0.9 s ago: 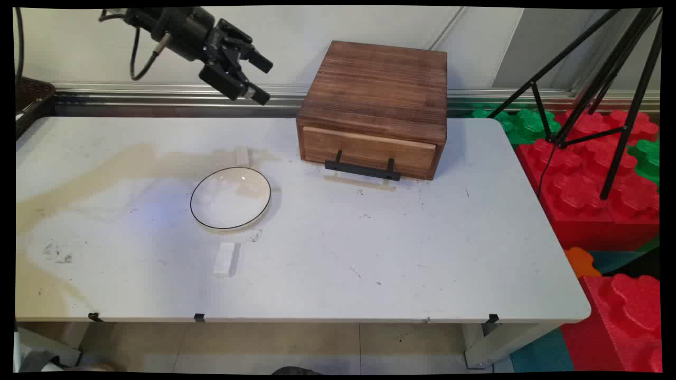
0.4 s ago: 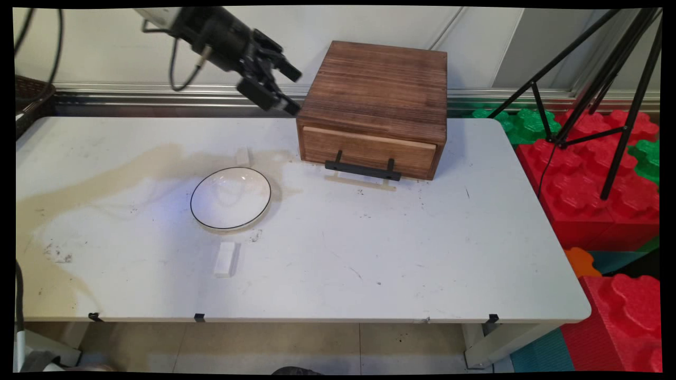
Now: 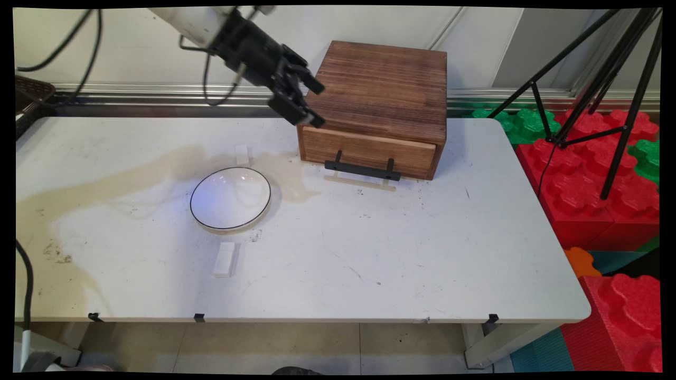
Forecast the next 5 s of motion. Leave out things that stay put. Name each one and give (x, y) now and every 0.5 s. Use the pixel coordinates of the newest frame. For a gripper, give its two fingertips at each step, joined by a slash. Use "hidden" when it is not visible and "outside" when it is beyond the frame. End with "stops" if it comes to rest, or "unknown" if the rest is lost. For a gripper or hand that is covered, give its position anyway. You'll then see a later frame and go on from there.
wooden drawer with black handle: (368, 151) (368, 151) (368, 151) (368, 151) (368, 151) (368, 151) (368, 153) (367, 156) (366, 163) (364, 171) (362, 179)
metal fork: hidden hidden hidden hidden hidden hidden hidden hidden (373, 145) (371, 157) (369, 170)
black robot gripper: (321, 123)/(322, 90) (347, 143)/(347, 110) (359, 162)/(361, 128) (359, 176)/(362, 143) (357, 189)/(362, 155) (355, 197)/(361, 163) (354, 203)/(360, 169) (353, 210)/(359, 176) (349, 223)/(356, 188) (342, 242)/(351, 205) (336, 259)/(347, 219)

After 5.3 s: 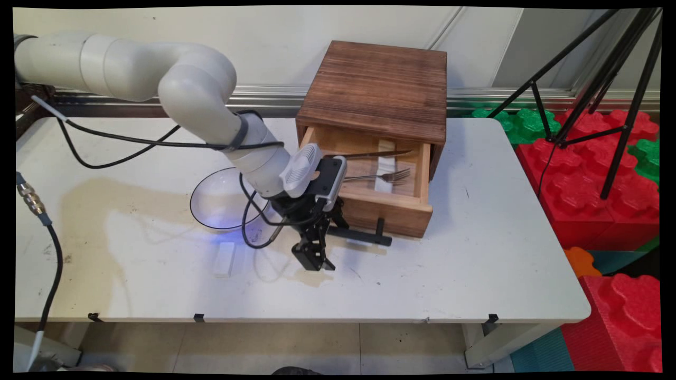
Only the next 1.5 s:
wooden drawer with black handle: (361, 184) (360, 190) (359, 197) (358, 203)
metal fork: (369, 176) (367, 187) (366, 197) (364, 206)
metal table knife: (368, 154) (366, 163) (364, 172) (362, 179)
black robot gripper: (333, 268)/(345, 227) (329, 284)/(343, 241) (324, 300)/(340, 254) (321, 312)/(338, 265)

